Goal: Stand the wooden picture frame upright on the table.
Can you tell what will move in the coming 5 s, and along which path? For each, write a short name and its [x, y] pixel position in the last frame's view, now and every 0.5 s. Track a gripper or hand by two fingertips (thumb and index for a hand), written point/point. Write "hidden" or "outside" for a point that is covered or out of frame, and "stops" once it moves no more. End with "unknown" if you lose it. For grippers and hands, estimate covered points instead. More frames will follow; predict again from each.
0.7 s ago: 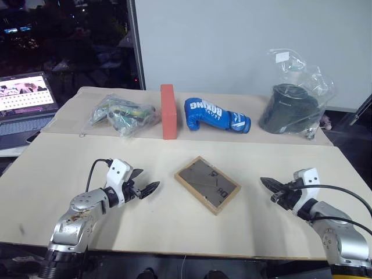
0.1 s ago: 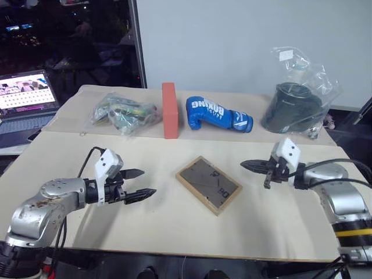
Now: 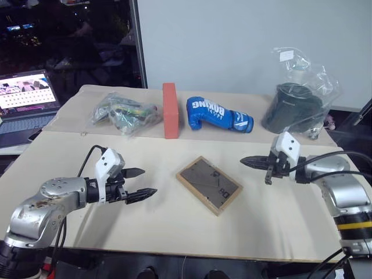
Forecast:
wooden picture frame: [209, 185] [200, 189] [191, 192] [186, 194] [187, 195] [188, 196] [186, 193] [186, 187] [186, 180] [187, 170] [188, 160]
left gripper: [158, 189]/[145, 171] [161, 190]/[153, 178] [165, 190]/[161, 185] [167, 192]/[166, 191] [179, 195]/[176, 196] [192, 197]/[187, 201] [188, 197]/[184, 201] [185, 195]/[181, 198] [185, 190]/[181, 193] [184, 179]/[180, 182] [184, 168]/[180, 171]
right gripper: [239, 160]/[241, 162] [227, 179]/[228, 180] [214, 197]/[215, 199] [206, 206]/[208, 208] [207, 201]/[208, 203] [208, 196]/[209, 198] [204, 192]/[206, 189] [198, 184]/[201, 175] [196, 178]/[198, 164] [207, 163]/[211, 144] [218, 148]/[224, 123]

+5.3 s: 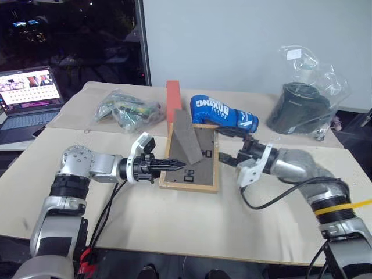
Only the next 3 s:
wooden picture frame: [191, 157] [192, 162] [195, 152] [205, 125] [205, 145] [206, 154] [206, 154]
left gripper: [186, 164]/[183, 167] [188, 171]/[184, 173] [177, 167]/[168, 163] [152, 172]/[145, 150] [163, 184]/[153, 164] [157, 182]/[148, 164] [158, 172]/[147, 155]
right gripper: [209, 153]/[214, 129] [208, 149]/[208, 135] [207, 151]/[207, 141] [204, 149]/[208, 142] [204, 165]/[207, 164] [203, 176]/[206, 175] [234, 195]/[241, 190]
human hand: outside [0, 134]/[8, 130] [0, 131]/[10, 126] [1, 120]/[11, 114] [1, 122]/[14, 116] [0, 119]/[6, 113] [0, 128]/[10, 124]

